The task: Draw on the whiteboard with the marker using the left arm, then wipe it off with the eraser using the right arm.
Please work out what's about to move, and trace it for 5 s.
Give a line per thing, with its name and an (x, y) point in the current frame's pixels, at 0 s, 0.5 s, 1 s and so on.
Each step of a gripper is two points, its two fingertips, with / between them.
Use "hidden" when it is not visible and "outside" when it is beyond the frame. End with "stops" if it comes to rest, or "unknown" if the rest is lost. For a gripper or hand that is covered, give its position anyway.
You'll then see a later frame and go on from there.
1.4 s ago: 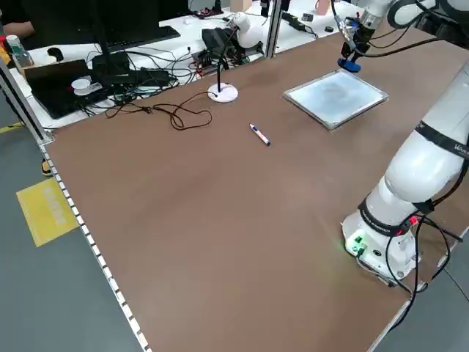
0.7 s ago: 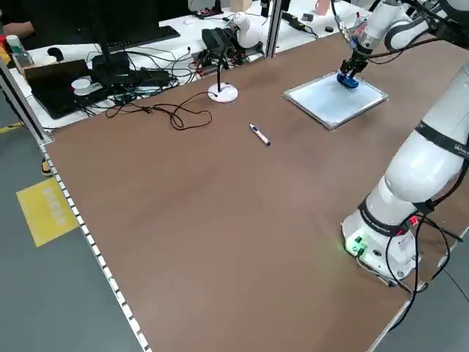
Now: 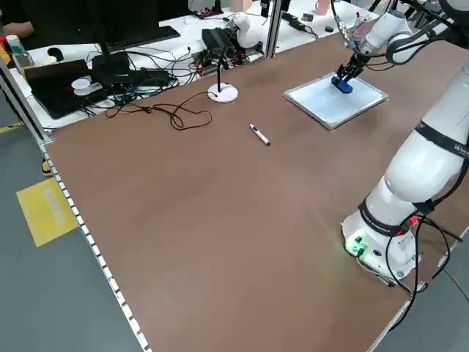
blue whiteboard eraser: (341, 85) (339, 88) (336, 91) (333, 94) (338, 88) (351, 76) (367, 62) (383, 48) (393, 44) (397, 49) (402, 53)
black two-finger gripper: (338, 83)/(344, 82) (335, 86)/(341, 85) (332, 89)/(339, 88) (329, 92)/(336, 92) (334, 85)/(341, 85) (346, 74)/(353, 73) (363, 60)/(369, 59) (380, 45)/(384, 45) (389, 42)/(394, 41) (395, 47)/(399, 46) (400, 52)/(404, 50)

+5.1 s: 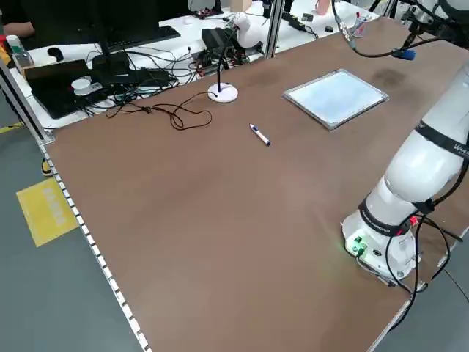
blue whiteboard eraser: (403, 54) (408, 56) (414, 58) (417, 59) (416, 60) (416, 62) stops
black two-finger gripper: (401, 53)/(405, 51) (406, 55)/(410, 53) (411, 57)/(415, 55) (414, 58)/(418, 56) (413, 59)/(418, 57) (413, 60)/(417, 57) (412, 61)/(416, 58) (410, 61)/(416, 58) (408, 57)/(415, 55) (400, 48)/(410, 46) (393, 38)/(405, 37)

